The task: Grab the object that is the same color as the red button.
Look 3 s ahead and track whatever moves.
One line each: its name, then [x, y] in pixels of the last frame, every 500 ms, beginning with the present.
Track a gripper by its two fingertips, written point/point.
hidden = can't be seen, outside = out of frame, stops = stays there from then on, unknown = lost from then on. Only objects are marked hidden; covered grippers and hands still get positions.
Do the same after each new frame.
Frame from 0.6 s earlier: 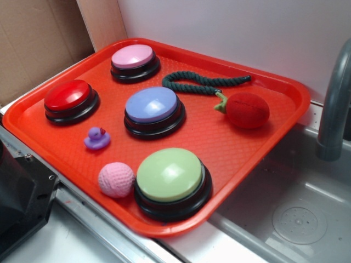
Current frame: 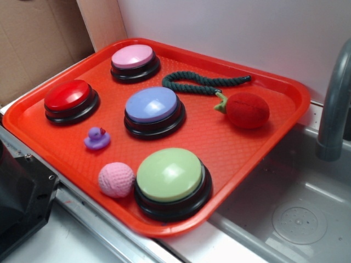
red plush tomato with green stem: [245, 110] [245, 110] [245, 110] [245, 110] [245, 112] [242, 112] [221, 108]
robot's right gripper: outside/[42, 6] [114, 7]/[117, 35] [197, 29]/[196, 63] [249, 62]/[245, 97] [265, 96]/[260, 129] [256, 119]/[252, 149] [241, 123]/[242, 144]

